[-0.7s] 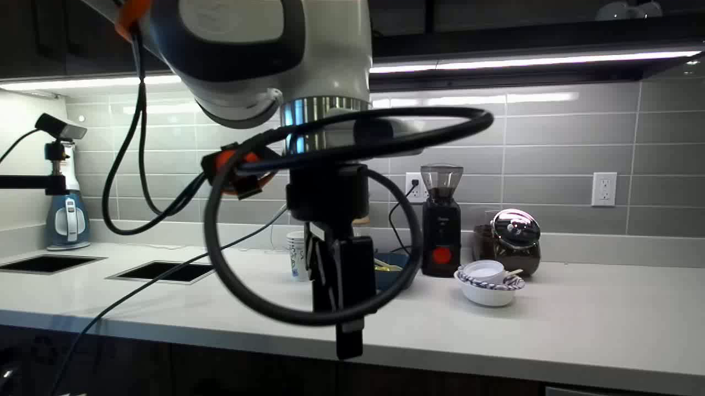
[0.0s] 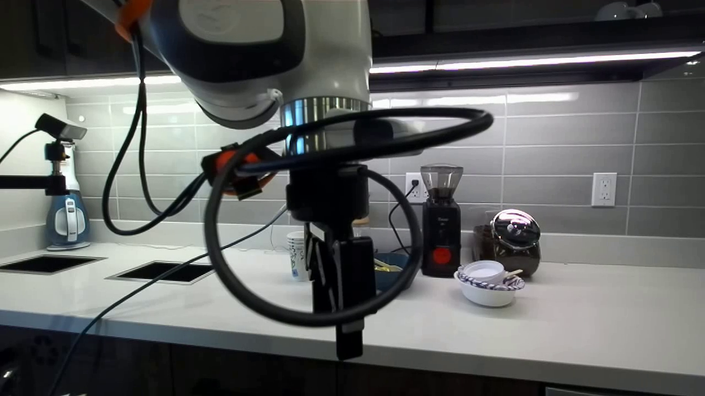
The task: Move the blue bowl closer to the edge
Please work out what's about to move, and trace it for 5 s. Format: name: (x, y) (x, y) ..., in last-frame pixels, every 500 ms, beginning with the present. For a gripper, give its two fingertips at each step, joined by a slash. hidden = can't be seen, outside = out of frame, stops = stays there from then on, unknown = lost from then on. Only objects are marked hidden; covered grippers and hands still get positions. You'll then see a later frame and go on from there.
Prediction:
blue bowl: (390, 272) (390, 272) (390, 272) (390, 272) (390, 272) (390, 272) (388, 272) (387, 274) (394, 287) (387, 293) (377, 297)
gripper: (350, 354)/(325, 315) (347, 310)/(316, 290) (361, 244)/(330, 237) (376, 242)/(355, 227) (391, 272)/(375, 252) (403, 284)/(391, 268) (403, 282)/(399, 278) (404, 279)/(403, 277) (416, 290)/(415, 289) (423, 304)/(421, 303) (418, 307)/(416, 305)

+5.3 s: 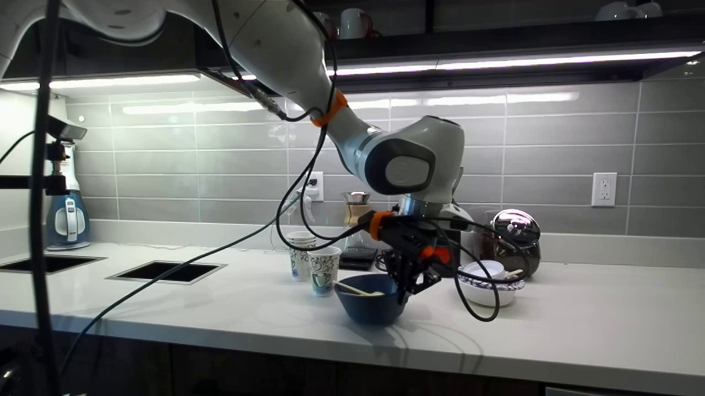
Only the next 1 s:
gripper: (403, 304)/(401, 303) (401, 314)/(386, 303) (442, 284)/(404, 271)

